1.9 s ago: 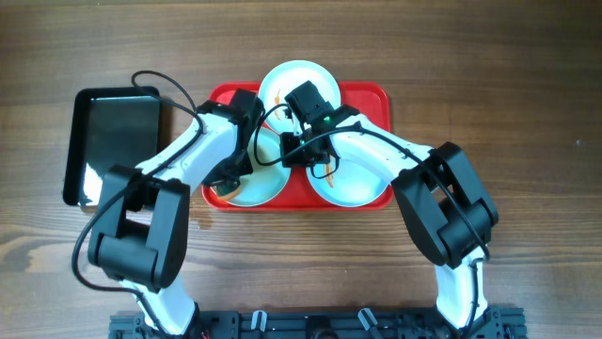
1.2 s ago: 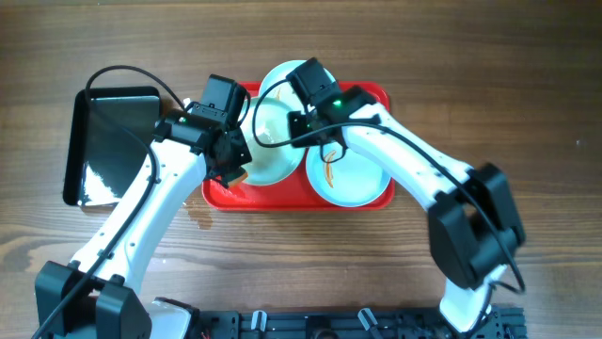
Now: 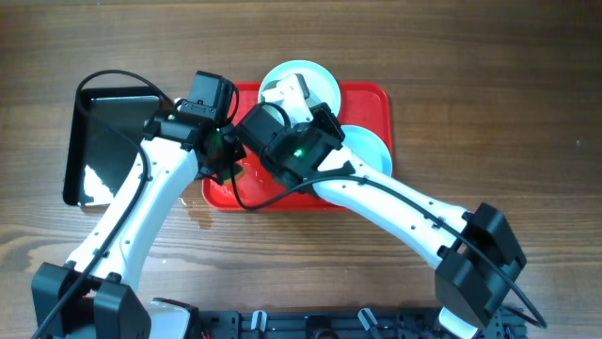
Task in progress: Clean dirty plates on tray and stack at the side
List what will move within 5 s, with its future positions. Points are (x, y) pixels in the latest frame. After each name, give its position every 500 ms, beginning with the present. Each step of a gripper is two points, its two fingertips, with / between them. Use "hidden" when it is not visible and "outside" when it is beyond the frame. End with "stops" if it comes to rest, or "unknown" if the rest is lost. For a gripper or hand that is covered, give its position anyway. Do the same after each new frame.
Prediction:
light blue plate: (287, 124) (288, 117) (278, 123) (282, 127) (310, 118) (386, 89) (451, 109) stops
robot's right gripper: (326, 108)/(326, 108) (319, 112)/(319, 111) (317, 113)/(317, 113) (306, 131)/(307, 131) (350, 111)/(351, 111) (455, 93)/(455, 93) (500, 114)/(502, 116) (460, 86)/(475, 98) (342, 102)/(382, 108) (339, 79)/(364, 81) (322, 93)/(338, 94)

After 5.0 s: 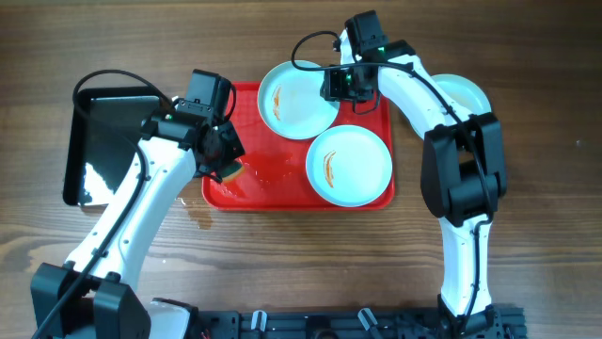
light blue plate: (299, 99) (290, 103) (266, 119) (256, 134) (255, 148) (256, 157) stops
orange and green sponge: (231, 169) (231, 169) (231, 169) (232, 167) (234, 163) (239, 164) (251, 172) (246, 175) (235, 171) (236, 166) (237, 162)
robot's left gripper: (223, 155)/(223, 155) (223, 155)/(223, 155) (223, 154)/(223, 154) (223, 154)/(223, 154) (224, 151)/(224, 151) (233, 147)/(233, 146) (250, 161)/(250, 161) (242, 162)/(242, 162) (220, 162)/(220, 162) (250, 144)/(250, 144) (242, 146)/(242, 146)
robot's right gripper: (322, 93)/(338, 94) (315, 100)/(327, 100) (297, 117)/(301, 116) (284, 136)/(292, 135) (290, 146)/(290, 146) (292, 153)/(292, 153) stops

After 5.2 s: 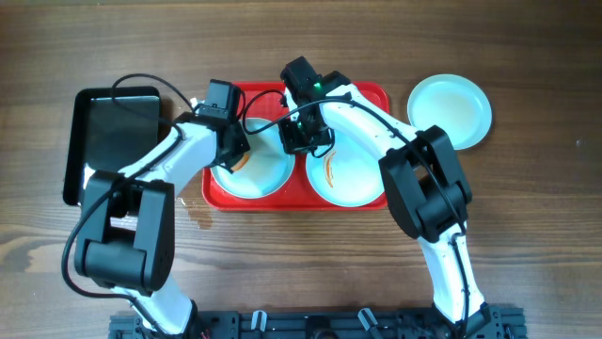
light blue plate: (253, 158) (252, 161) (252, 162) (252, 162) (252, 162) (252, 162) (252, 162) (252, 162) (254, 155) (258, 143) (261, 132)
orange and green sponge: (238, 160) (248, 169) (263, 177) (252, 183) (243, 183) (242, 162) (246, 179) (248, 189) (239, 185) (228, 178) (217, 170)
robot's left gripper: (228, 150)/(228, 150) (245, 172)/(245, 172) (262, 162)/(262, 162) (258, 169)/(258, 169) (229, 168)/(229, 168) (214, 141)/(214, 141) (247, 163)/(247, 163) (250, 177)/(250, 177) (223, 170)/(224, 170) (213, 155)/(213, 155) (204, 139)/(204, 139)

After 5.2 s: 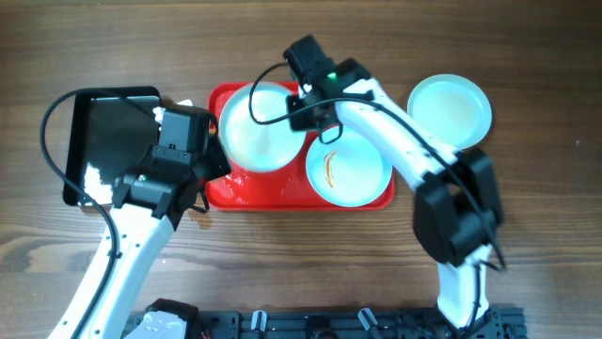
light blue plate: (262, 127) (289, 84) (301, 68) (309, 58) (306, 73) (303, 88) (304, 98) (351, 63) (431, 79) (444, 104) (448, 111)
orange and green sponge: (213, 168) (224, 175) stops
robot's left gripper: (210, 154)/(210, 154) (220, 159)/(220, 159) stops
robot's right gripper: (306, 116)/(306, 116) (343, 71)/(344, 71) (354, 54)/(355, 54) (339, 56)/(339, 56) (325, 77)/(326, 77) (325, 87)/(325, 86) (333, 103)/(333, 103) (391, 63)/(391, 63) (485, 99)/(485, 99) (478, 112)/(485, 118) (440, 101)/(448, 106)

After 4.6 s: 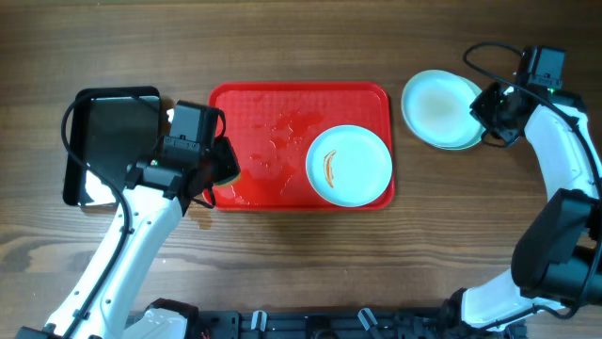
light blue plate: (349, 166) (349, 166) (349, 166) (349, 166) (349, 166) (349, 166) (349, 166) (349, 166) (344, 165) (334, 162) (321, 156)
robot's right gripper: (478, 111)/(486, 119) (414, 105)/(426, 112) (375, 152)/(398, 155) (382, 166)/(397, 168) (379, 164)/(393, 166) (381, 161)/(395, 163) (383, 169)/(395, 171) (387, 171)/(398, 172) (388, 171)/(390, 171) (377, 168)/(381, 168) (362, 155)/(365, 156)

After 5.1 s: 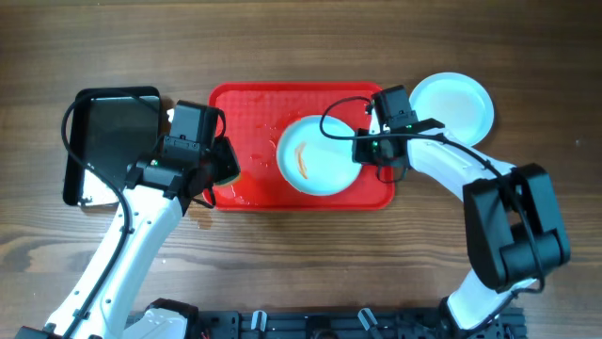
light blue plate: (319, 155) (277, 160) (275, 160) (281, 160) stops
orange and green sponge: (227, 176) (240, 160) (260, 162) (275, 163) (285, 164) (278, 171) (275, 168) (282, 160) (281, 166) (255, 159) (231, 151)
robot's left gripper: (222, 159)/(222, 159) (235, 148)/(235, 148) (260, 153)/(260, 153) (275, 155)/(276, 155) (286, 154)/(286, 154) (283, 163)/(283, 163) (245, 156)/(246, 156) (274, 138)/(274, 138) (284, 154)/(284, 154) (235, 153)/(235, 153) (206, 128)/(207, 128)
robot's right gripper: (355, 154)/(356, 154) (311, 163)/(311, 163) (310, 161)/(311, 161) (329, 161)/(329, 161) (325, 163)/(326, 163) (325, 163)/(326, 163) (321, 165)/(322, 165) (323, 165)/(324, 165) (325, 165)/(325, 165) (313, 165)/(313, 165) (332, 166)/(332, 166)

